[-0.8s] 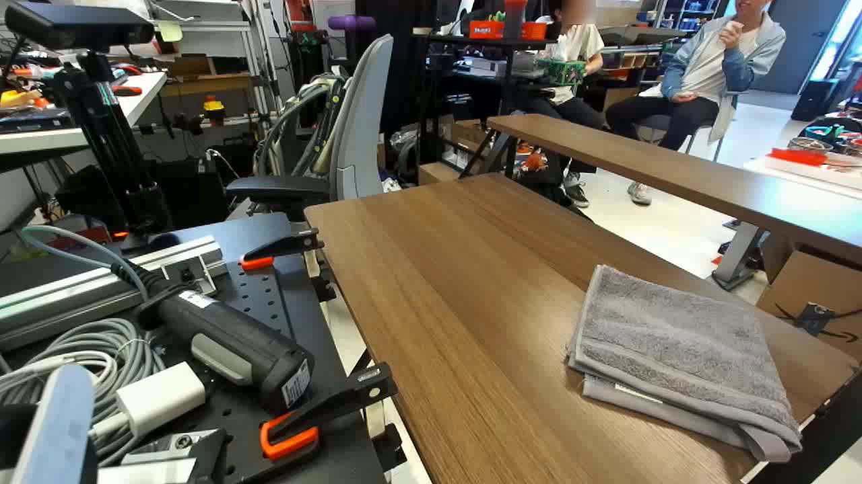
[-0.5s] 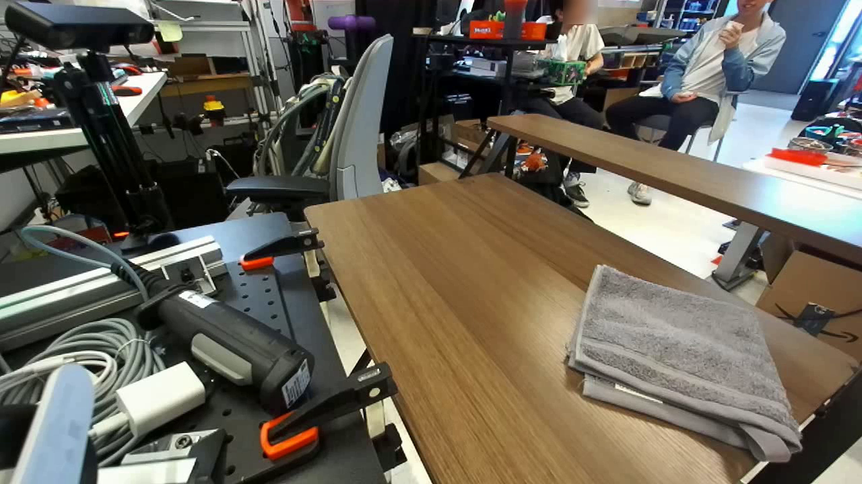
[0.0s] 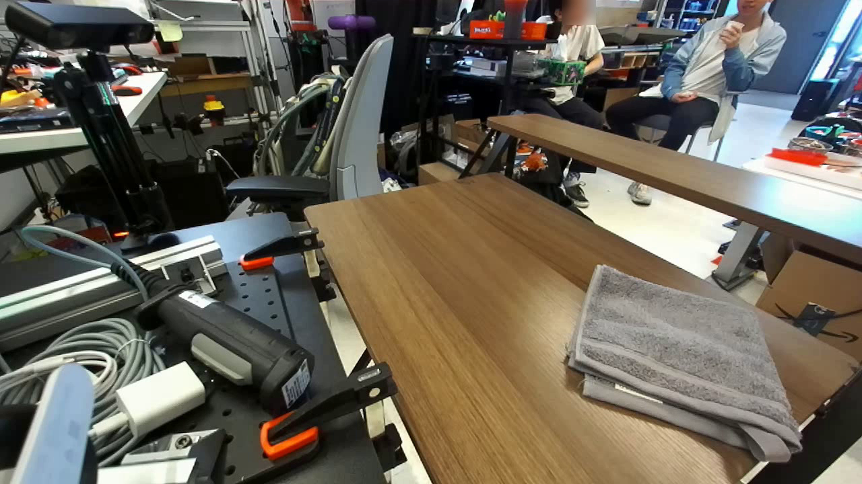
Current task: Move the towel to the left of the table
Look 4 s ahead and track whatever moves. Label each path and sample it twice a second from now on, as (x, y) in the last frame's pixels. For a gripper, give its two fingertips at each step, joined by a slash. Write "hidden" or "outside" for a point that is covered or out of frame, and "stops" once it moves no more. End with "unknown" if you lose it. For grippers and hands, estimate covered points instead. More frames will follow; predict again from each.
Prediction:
folded gray towel: (680, 358) (680, 358) (680, 358) (680, 358) (680, 358) (660, 349) (632, 337) (583, 309) (516, 266)
gripper: outside (553, 132)/(536, 107) (672, 256)/(648, 213) (743, 347)/(712, 287) (696, 397)/(682, 333) (651, 408)/(646, 346) (604, 397)/(603, 342) (546, 362)/(545, 317) (489, 308)/(488, 276)

